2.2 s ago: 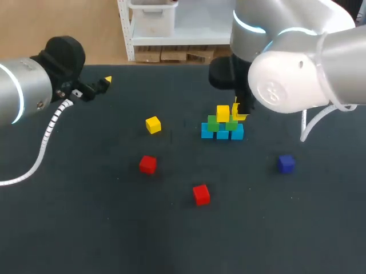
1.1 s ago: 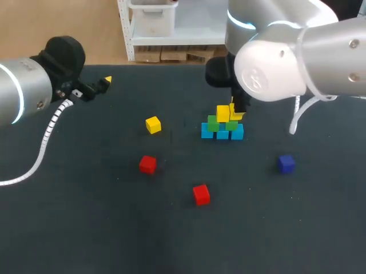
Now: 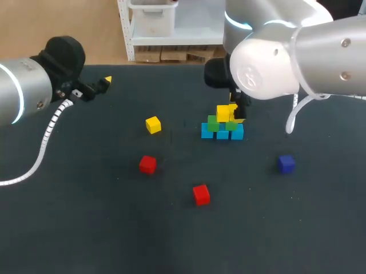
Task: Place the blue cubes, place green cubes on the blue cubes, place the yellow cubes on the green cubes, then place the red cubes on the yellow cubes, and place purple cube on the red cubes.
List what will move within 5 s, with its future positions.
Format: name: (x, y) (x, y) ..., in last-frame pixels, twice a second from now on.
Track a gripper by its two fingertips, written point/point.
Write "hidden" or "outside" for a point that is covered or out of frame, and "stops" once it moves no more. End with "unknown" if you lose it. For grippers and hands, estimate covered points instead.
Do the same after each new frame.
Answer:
robot's right gripper: (238, 120)/(235, 103) (243, 115)/(242, 91) (267, 103)/(272, 78) (291, 96)/(300, 70) (294, 98)/(304, 71) (296, 98)/(308, 71) (296, 98)/(308, 71) (296, 75)/(315, 53) (307, 70)/(328, 50) (312, 72)/(334, 51) (312, 72)/(335, 51)

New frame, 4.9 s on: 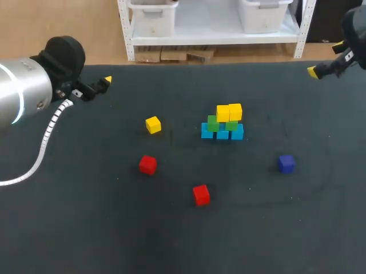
yellow cube: (153, 125) (153, 125) (153, 125) (153, 125) (153, 125) (153, 125) (153, 125) (153, 125) (154, 124) (155, 120) (157, 116)
robot's left gripper: (76, 58)/(106, 80) (79, 48)/(106, 76) (113, 44)/(129, 78) (128, 60)/(140, 90) (129, 79)/(145, 104) (136, 96)/(150, 118) (144, 112)/(155, 133) (150, 114)/(159, 135) (149, 114)/(160, 134) (149, 117)/(158, 134) (155, 117)/(158, 125)

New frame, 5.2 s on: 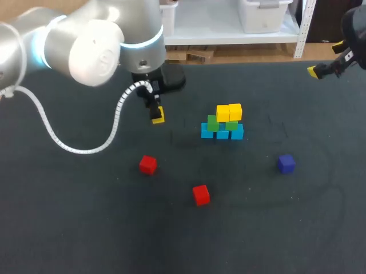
yellow cube: (157, 115) (160, 106) (156, 108) (164, 105) (172, 102) (184, 101) (184, 104) (183, 107) (185, 108) (192, 111) (198, 112)
robot's left gripper: (156, 111)/(157, 119) (158, 100)/(158, 110) (154, 103)/(154, 112) (154, 105)/(154, 114) (171, 98)/(170, 105) (187, 97)/(186, 103) (183, 100)/(183, 106) (181, 104)/(180, 111) (184, 104)/(183, 113) (193, 107)/(192, 116) (198, 108)/(196, 116)

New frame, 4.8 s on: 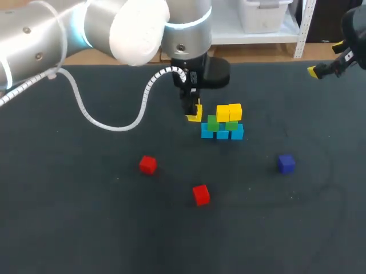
yellow cube: (195, 113) (202, 111) (204, 110) (206, 109) (207, 109) (208, 111) (208, 113) stops
robot's left gripper: (196, 107)/(194, 116) (202, 106)/(200, 114) (207, 106)/(205, 114) (206, 105)/(204, 113) (206, 105)/(205, 112) (207, 107)/(207, 115) (208, 111)/(208, 118) stops

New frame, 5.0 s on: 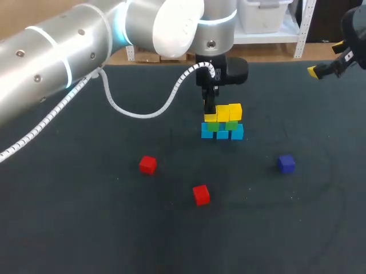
robot's left gripper: (209, 109)/(210, 117) (210, 109)/(210, 117) (210, 102)/(211, 124) (202, 93)/(206, 116) (187, 103)/(188, 126) (172, 123)/(163, 146) (165, 139)/(154, 162) (163, 151)/(156, 176) (151, 159)/(142, 187) (151, 158)/(142, 186) (151, 156)/(142, 184)

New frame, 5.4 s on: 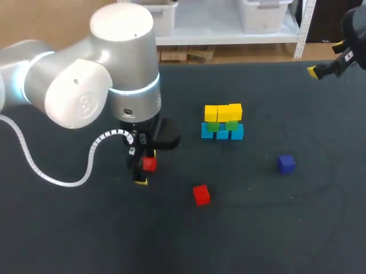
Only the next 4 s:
red cube: (149, 163) (149, 162) (149, 162) (150, 165) (152, 163) (161, 146) (175, 119) (193, 102) (209, 99)
robot's left gripper: (152, 156)/(143, 182) (153, 153)/(144, 180) (153, 153)/(144, 180) (151, 158)/(147, 171) (153, 160)/(151, 169) (163, 141)/(162, 149) (171, 112)/(171, 120) (195, 90)/(194, 98) (210, 92)/(209, 100)

